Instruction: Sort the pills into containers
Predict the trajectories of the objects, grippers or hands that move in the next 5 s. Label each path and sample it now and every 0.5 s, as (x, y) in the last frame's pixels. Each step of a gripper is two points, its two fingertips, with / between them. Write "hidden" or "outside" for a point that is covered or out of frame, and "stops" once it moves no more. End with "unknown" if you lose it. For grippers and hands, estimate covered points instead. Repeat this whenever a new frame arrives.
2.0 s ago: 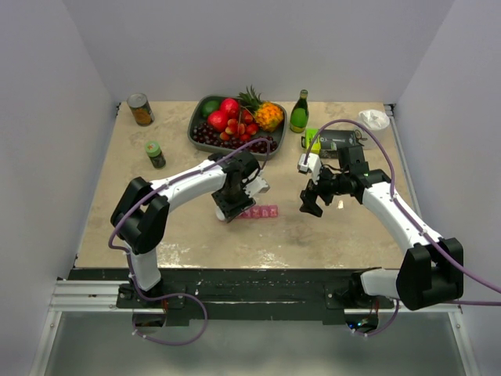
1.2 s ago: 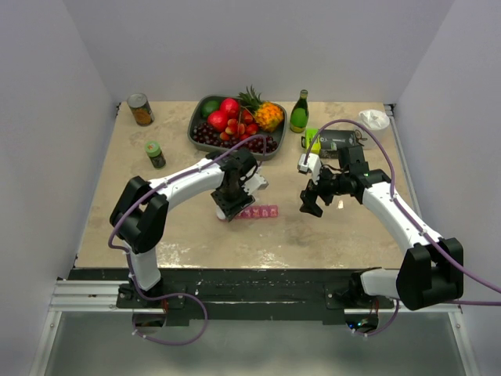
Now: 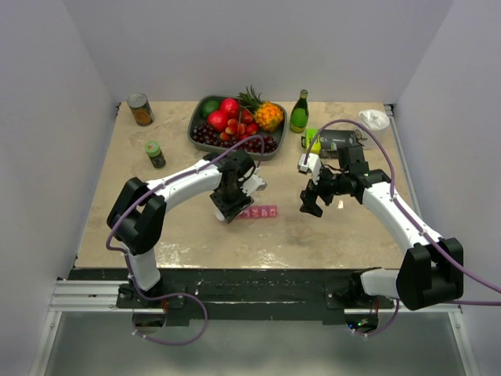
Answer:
pill bottle with dark label: (225, 211) (225, 212) (225, 212) (224, 212) (224, 212) (224, 212) hidden hidden (208, 197) (210, 197) (223, 207)
robot's left gripper: (221, 210)/(229, 221) (221, 211)/(229, 222) (221, 211)/(229, 222) (221, 209)/(229, 221) (219, 210)/(227, 221) (220, 210)/(228, 221) (218, 212)/(226, 223) (222, 198)/(230, 210) (215, 181)/(226, 199) (211, 188)/(222, 205) (226, 207)/(234, 220)

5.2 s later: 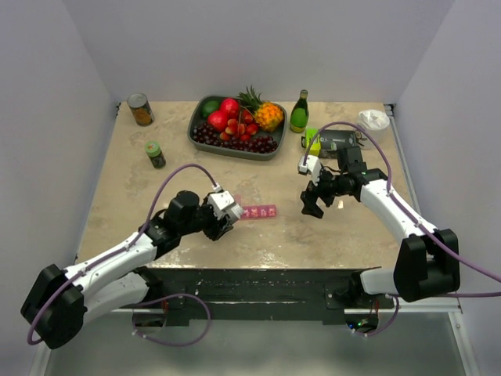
pill bottle with dark label: (230, 213) (229, 209) hidden hidden hidden hidden hidden hidden hidden (226, 211) (208, 233)
robot's left gripper: (224, 213)/(232, 226) (221, 210)/(229, 222) (216, 212)/(223, 224) (216, 211)/(223, 224) (216, 212)/(223, 225) (216, 212)/(223, 225) (217, 211)/(223, 224) (217, 209)/(223, 222) (221, 205)/(228, 219) (228, 201)/(236, 217) (215, 217)/(222, 239)
robot's right gripper: (302, 211)/(311, 189) (302, 211)/(311, 189) (302, 211)/(311, 189) (302, 211)/(311, 189) (303, 211)/(311, 189) (303, 211)/(311, 189) (303, 212)/(311, 189) (303, 212)/(311, 189) (303, 212)/(311, 189) (303, 201)/(309, 173) (309, 210)/(309, 184)

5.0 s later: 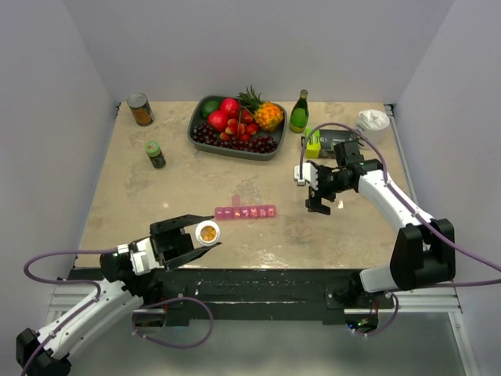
pill bottle with dark label: (207, 233) (219, 231) (226, 226) (233, 221) (242, 212) (247, 209) (249, 211) (250, 214) (251, 218) (251, 219) (250, 212)
white bottle cap: (314, 208) hidden hidden (290, 187) (276, 191) (268, 199) (265, 203) (265, 206) (265, 209) (263, 210) (255, 202)
robot's left gripper: (214, 217)/(220, 239) (225, 218)/(229, 238) (224, 216)/(229, 236) (231, 215)/(235, 234) (246, 208)/(250, 225) (250, 201)/(255, 218) (254, 205)/(258, 221) (254, 205)/(258, 222) (254, 207)/(258, 224) (256, 215)/(258, 231) (254, 206)/(259, 222)
robot's right gripper: (309, 210)/(309, 183) (315, 217)/(313, 195) (314, 215)/(313, 200) (309, 214)/(309, 204) (274, 198)/(271, 185) (270, 206)/(265, 193) (266, 209)/(261, 196) (265, 208)/(261, 195) (265, 211)/(261, 198) (266, 220)/(261, 208) (255, 210)/(251, 199)

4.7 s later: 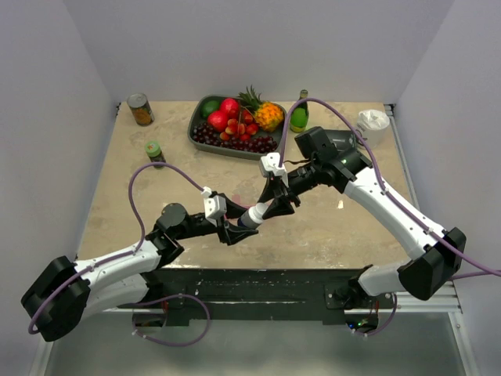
pill bottle with dark label: (250, 219) (248, 206) (249, 201) (251, 205) (251, 204) (250, 193) (244, 180) (243, 181) (249, 192) (250, 195) (250, 196)
white bottle cap: (261, 209) (253, 196) (251, 191) (252, 196) (251, 196) (250, 185) (243, 172) (243, 172) (253, 182) (258, 185) (258, 186)
robot's left gripper: (255, 212)/(258, 228) (252, 200)/(259, 215) (251, 193)/(259, 207) (258, 199)/(261, 215) (259, 205)/(261, 222) (258, 186)/(263, 203) (249, 170)/(257, 187) (247, 172)/(255, 189) (254, 188)/(259, 204) (255, 192)/(259, 208) (255, 192)/(259, 208)
robot's right gripper: (261, 217)/(257, 205) (251, 204)/(248, 193) (250, 197)/(248, 186) (252, 202)/(245, 191) (254, 210)/(246, 199) (249, 192)/(245, 179) (248, 192)/(246, 166) (260, 192)/(257, 158) (264, 198)/(262, 166) (258, 200)/(255, 176) (257, 193)/(256, 181)

